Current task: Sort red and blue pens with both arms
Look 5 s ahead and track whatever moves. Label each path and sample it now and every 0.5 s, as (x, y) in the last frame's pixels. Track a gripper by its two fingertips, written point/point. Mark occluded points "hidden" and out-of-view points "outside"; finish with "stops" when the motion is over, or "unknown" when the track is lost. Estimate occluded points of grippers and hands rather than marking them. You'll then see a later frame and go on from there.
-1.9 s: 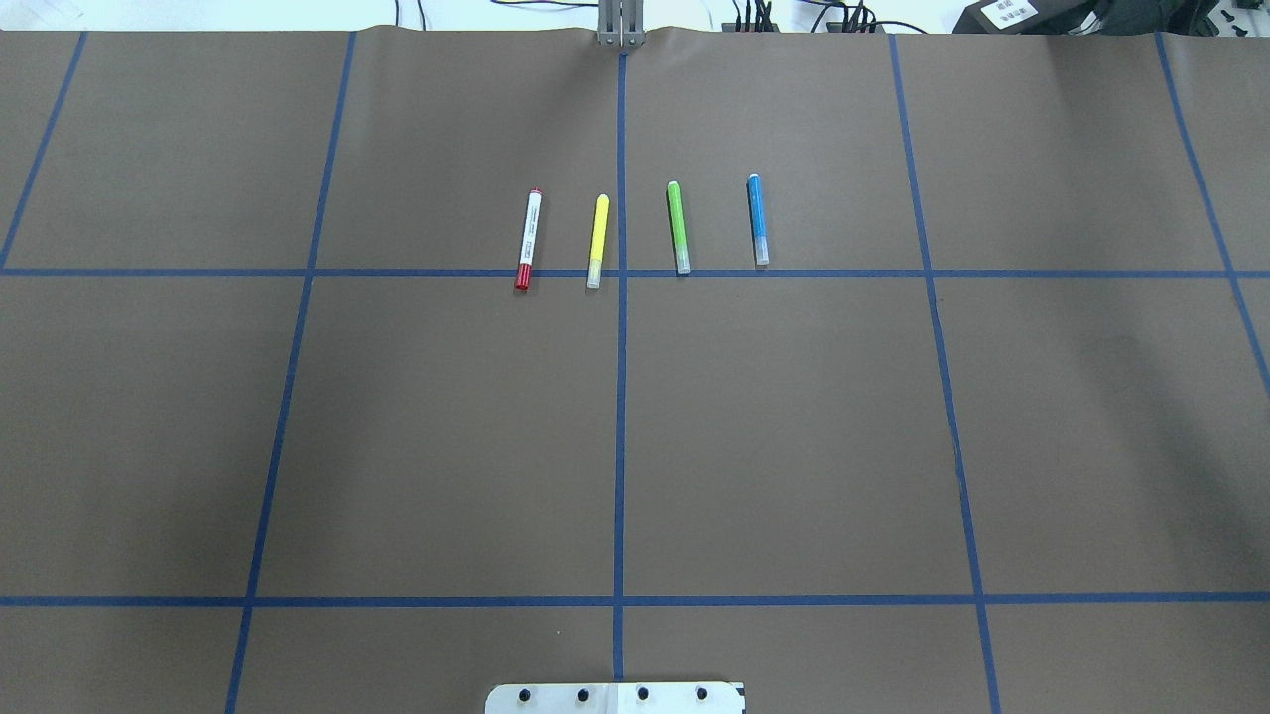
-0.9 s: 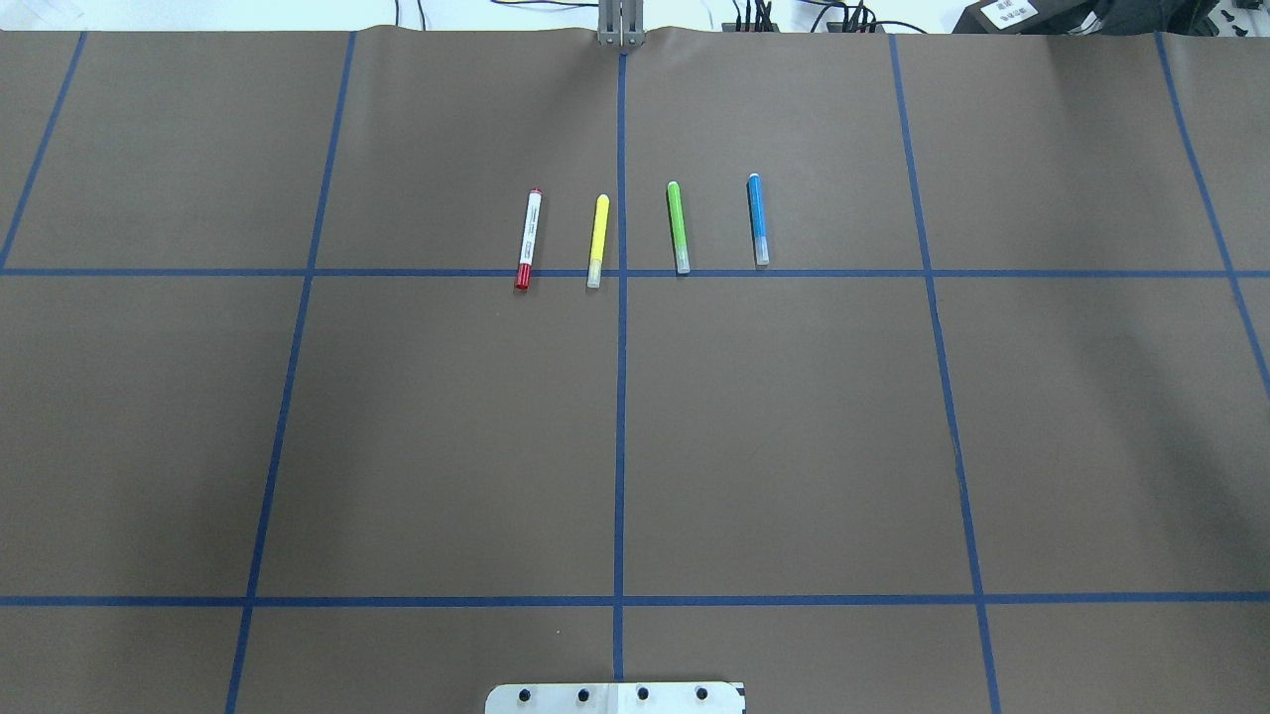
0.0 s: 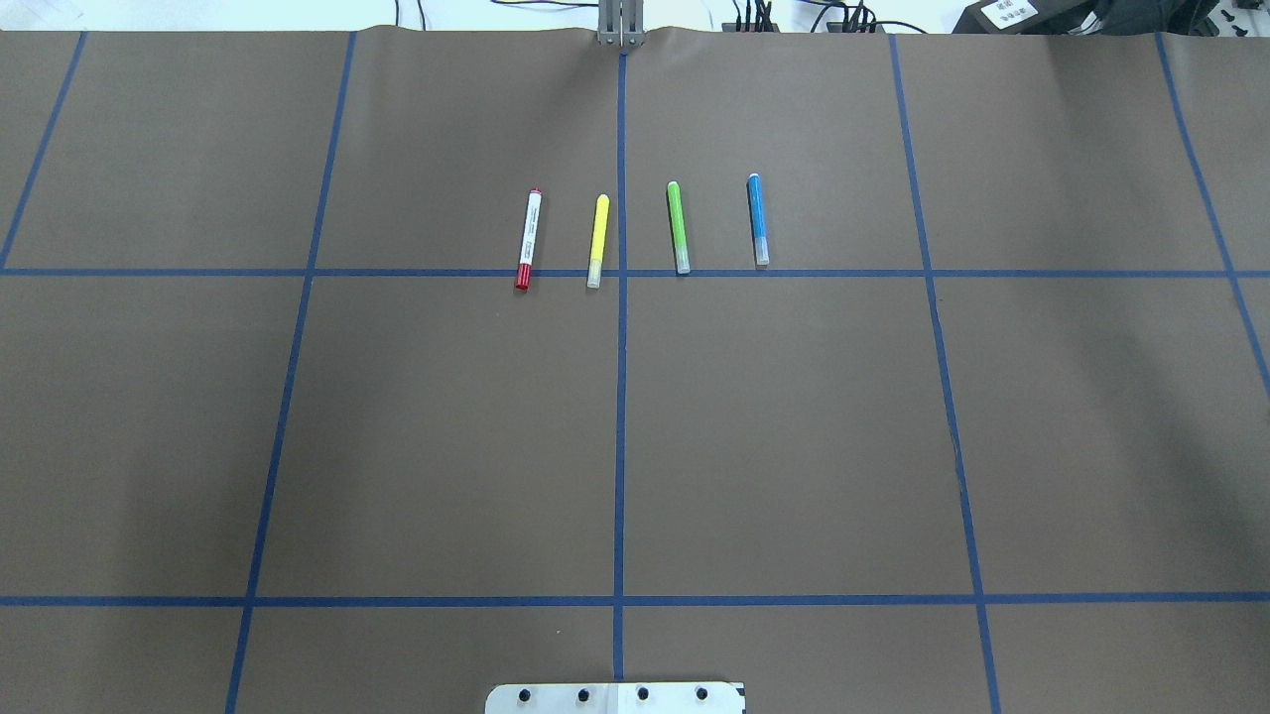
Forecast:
robot's left gripper: outside outside outside outside (111, 230)/(183, 246) (308, 201)/(379, 218) (434, 213)/(501, 229) (488, 215)/(552, 229) (497, 216)/(553, 229) (503, 214)/(555, 226) (512, 218)/(557, 227)
robot's right gripper: outside outside (1261, 263)/outside (1262, 264)/outside (1262, 259)/outside (1263, 262)/outside stops

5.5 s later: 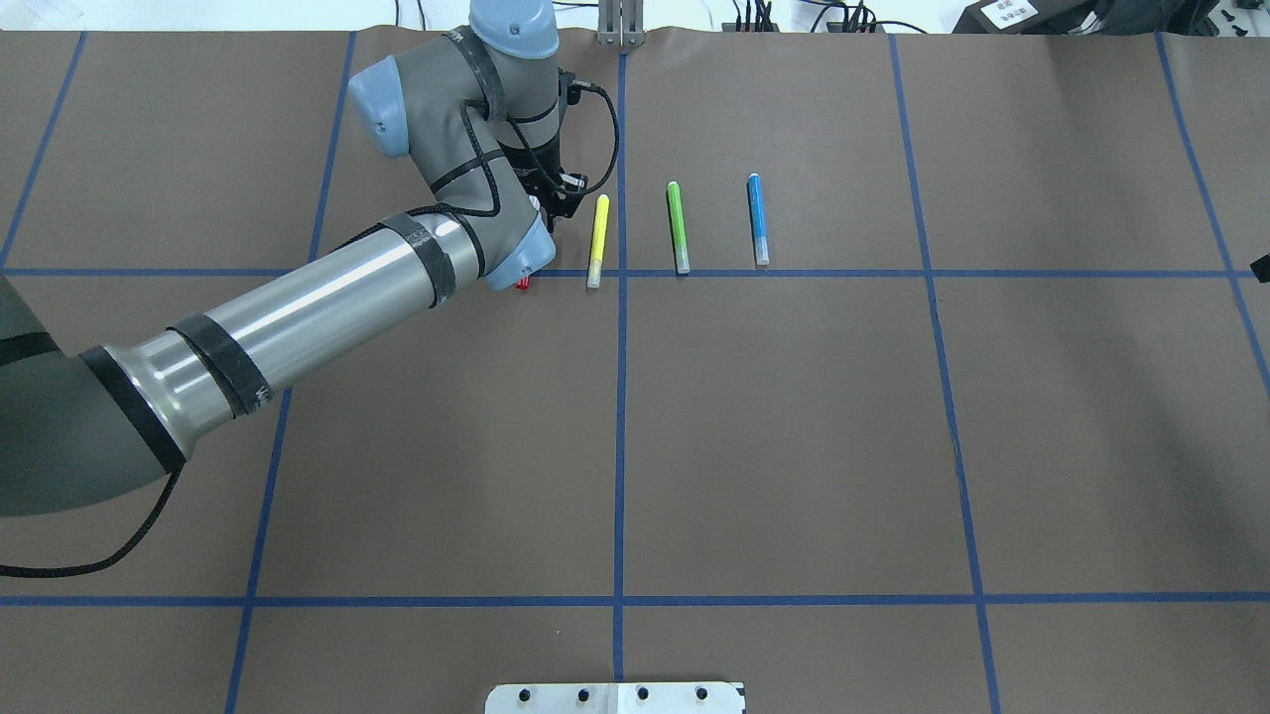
white pen with red cap: (528, 240) (528, 240) (529, 239) (541, 223) (533, 207) (435, 218) (194, 240) (2, 274) hidden hidden hidden
robot's left gripper: (521, 224)/(555, 231) (524, 228)/(555, 234) (534, 233)/(545, 235) (548, 212)/(560, 213) (543, 192)/(555, 192) (450, 193)/(463, 192) (181, 199)/(196, 197) outside outside outside outside
robot's right gripper: (1261, 273)/outside (1264, 273)/outside (1265, 275)/outside (1263, 272)/outside (1255, 261)/outside (1238, 243)/outside (1179, 227)/(1255, 219) (1143, 218)/(1218, 212) stops

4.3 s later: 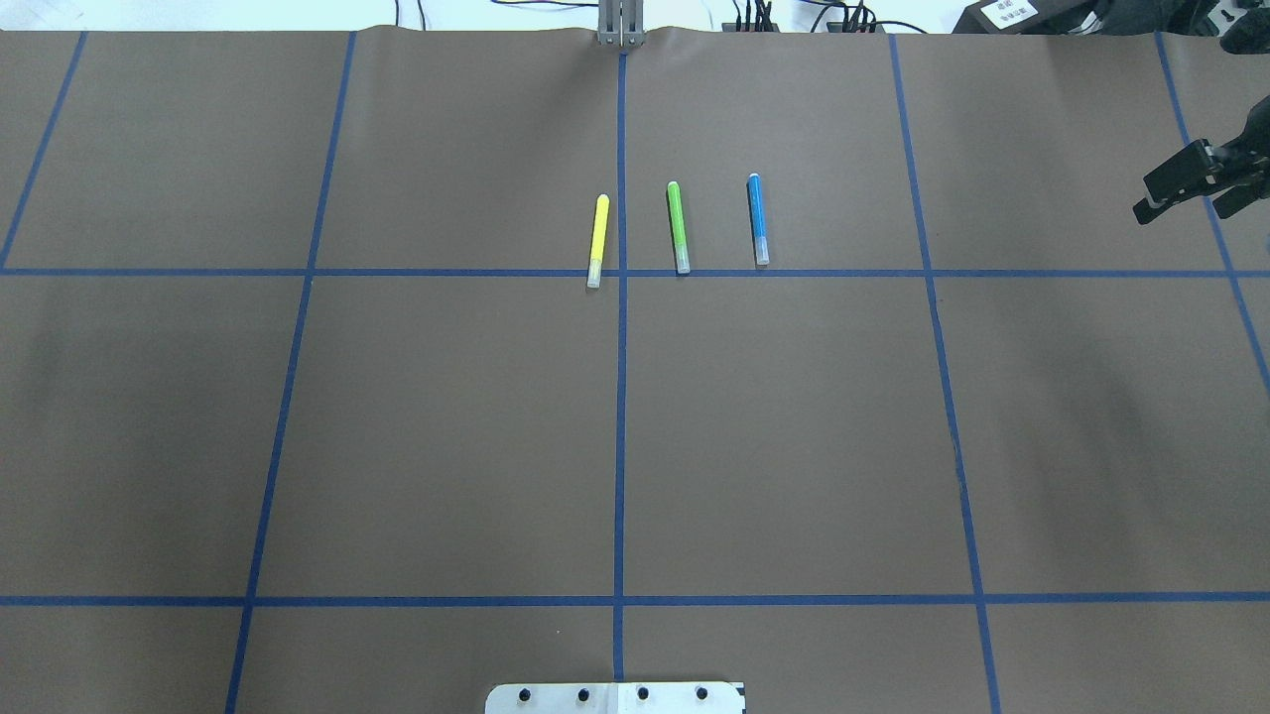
robot's right gripper: (1141, 217)/(1216, 211) (1141, 215)/(1216, 208) (1142, 215)/(1217, 209) (1143, 215)/(1219, 208) (1144, 215)/(1220, 208) (1143, 214)/(1220, 208) (1144, 213)/(1221, 207) (1144, 213)/(1221, 207) (1144, 214)/(1221, 207) (1130, 215)/(1207, 210) (1097, 209)/(1174, 206)

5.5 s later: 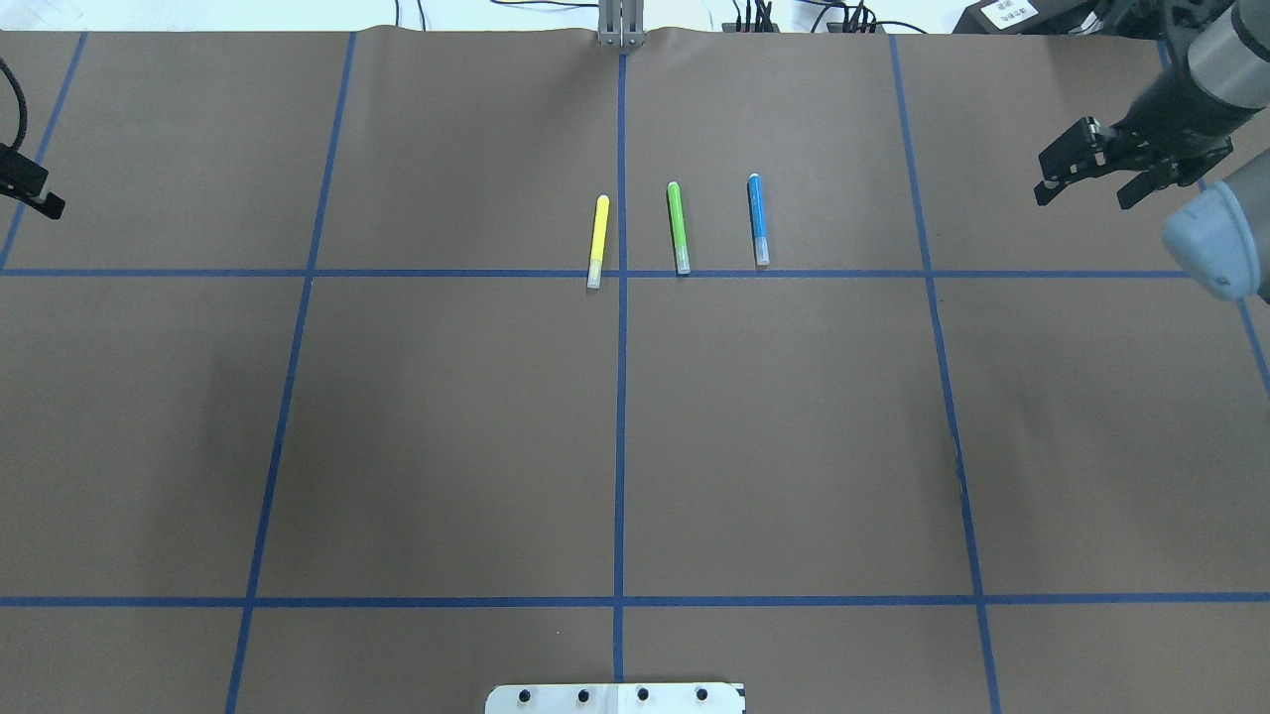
robot's left gripper: outside/(53, 219) outside/(19, 255) outside outside outside outside outside outside outside stops
robot's right gripper: (1038, 199)/(1115, 201) (936, 190)/(1013, 198) (822, 187)/(890, 198) (766, 178)/(830, 184) (745, 186)/(803, 191) (743, 198)/(794, 202) (745, 208)/(786, 210) (741, 213)/(780, 215) (743, 217)/(777, 218) stops

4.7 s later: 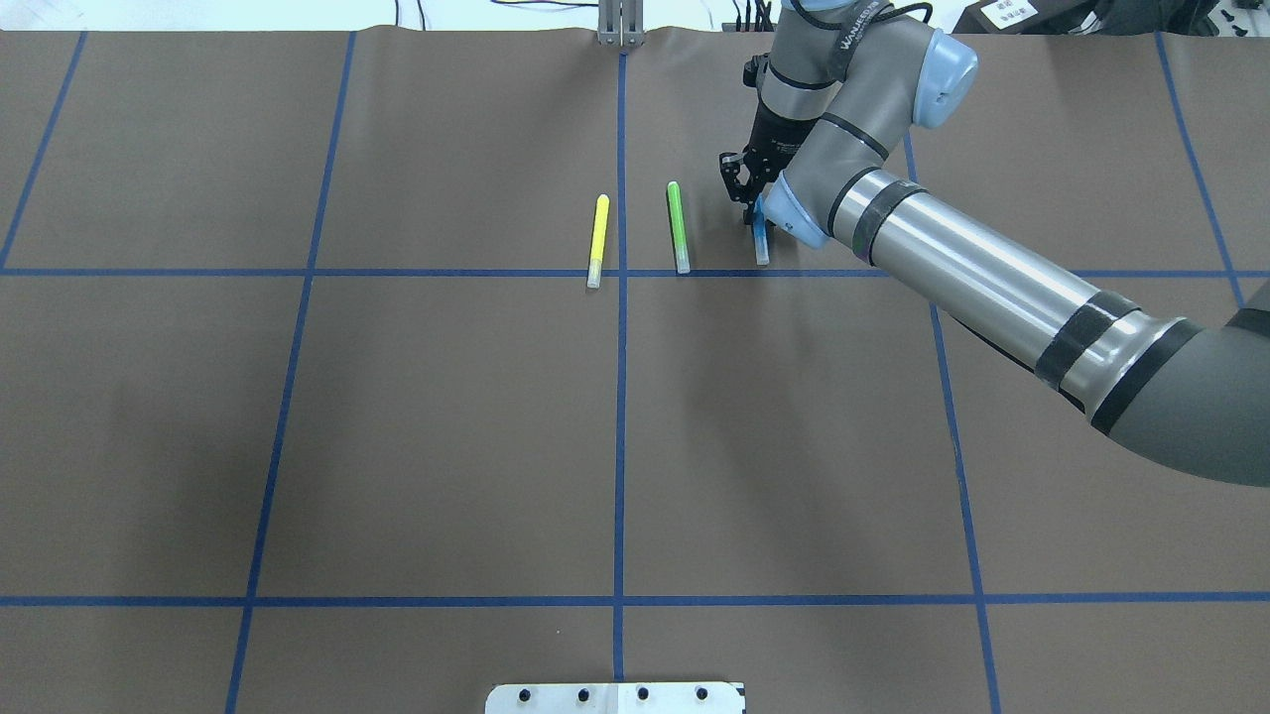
blue pen: (758, 220) (757, 219) (763, 212) (837, 195) (911, 177) (1045, 177) (1224, 186) hidden hidden hidden hidden
robot's right gripper: (746, 221)/(774, 222) (751, 223)/(770, 224) (749, 215)/(761, 216) (778, 172)/(791, 173) (867, 157)/(880, 159) (1030, 182)/(1045, 184) (1220, 191)/(1237, 193) outside outside outside outside

